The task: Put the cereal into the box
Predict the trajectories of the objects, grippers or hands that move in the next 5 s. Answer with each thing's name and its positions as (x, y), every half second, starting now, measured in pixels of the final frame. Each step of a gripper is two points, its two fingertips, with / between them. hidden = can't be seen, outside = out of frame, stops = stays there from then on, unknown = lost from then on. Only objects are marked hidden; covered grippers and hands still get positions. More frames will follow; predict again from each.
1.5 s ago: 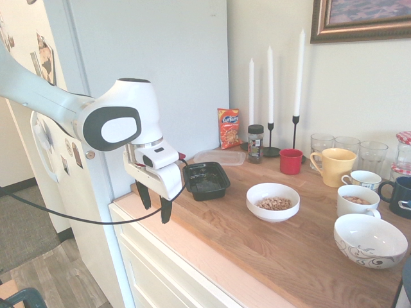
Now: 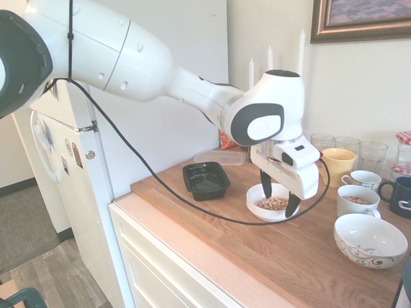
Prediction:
small white bowl: (273, 202) (273, 202) (273, 202) (273, 202) (272, 202) (269, 199) (268, 197) (268, 196) (270, 195) (275, 190) (271, 167)
cereal: (274, 205) (274, 205) (274, 205) (273, 205) (273, 204) (269, 201) (268, 198) (269, 197) (271, 197) (276, 193) (272, 170)
robot gripper: (268, 197)/(288, 217) (271, 201)/(289, 221) (274, 204)/(290, 225) (276, 207)/(291, 227) (277, 203)/(291, 222) (280, 206)/(287, 218) (280, 206)/(284, 215) (280, 204)/(284, 214) (282, 200)/(288, 210) (288, 187)/(294, 197) (284, 160)/(292, 169)

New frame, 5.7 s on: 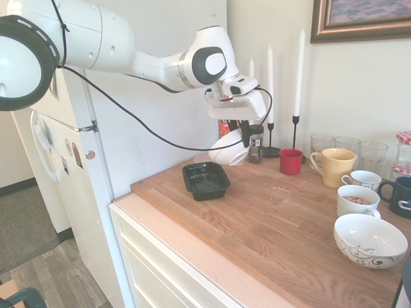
small white bowl: (229, 149) (217, 156) (214, 160) (214, 163) (215, 163) (215, 162) (215, 161) (219, 161) (218, 159) (217, 156) (215, 152)
cereal: (231, 153) (219, 160) (216, 163) (215, 167) (216, 169) (214, 173) (211, 178) (212, 180) (212, 180) (211, 181) (209, 183)
robot gripper: (237, 141)/(247, 147) (223, 147)/(233, 153) (217, 149)/(229, 154) (215, 151)/(228, 156) (216, 151)/(228, 155) (215, 149)/(228, 152) (214, 146)/(227, 148) (218, 147)/(231, 148) (216, 144)/(228, 144) (213, 141)/(226, 139) (210, 138)/(223, 135)

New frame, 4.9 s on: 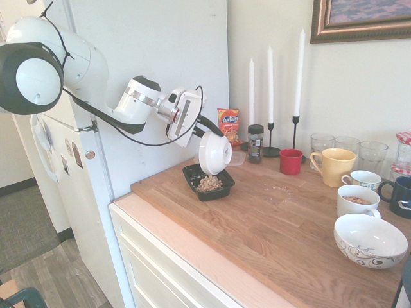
small white bowl: (215, 153) (215, 152) (215, 155) (215, 159) (215, 162) (225, 153) (242, 152) (254, 162) (258, 180) (267, 193) (274, 200)
robot gripper: (211, 138)/(223, 135) (209, 137)/(222, 134) (209, 140)/(222, 136) (208, 144)/(221, 139) (207, 147)/(220, 141) (221, 138)/(234, 137) (243, 139)/(256, 142) (259, 155)/(268, 162) (269, 176)/(274, 185) (278, 193)/(282, 203) (284, 205)/(287, 216)

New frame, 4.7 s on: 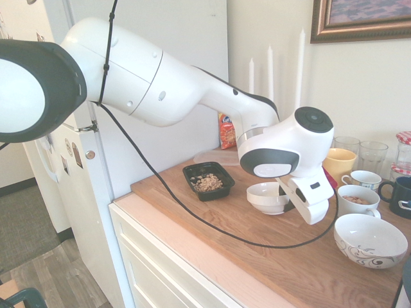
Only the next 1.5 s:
small white bowl: (270, 198) (276, 201) stops
robot gripper: (281, 200)/(284, 210) (285, 208)/(289, 219) (281, 205)/(291, 224) (282, 196)/(299, 215)

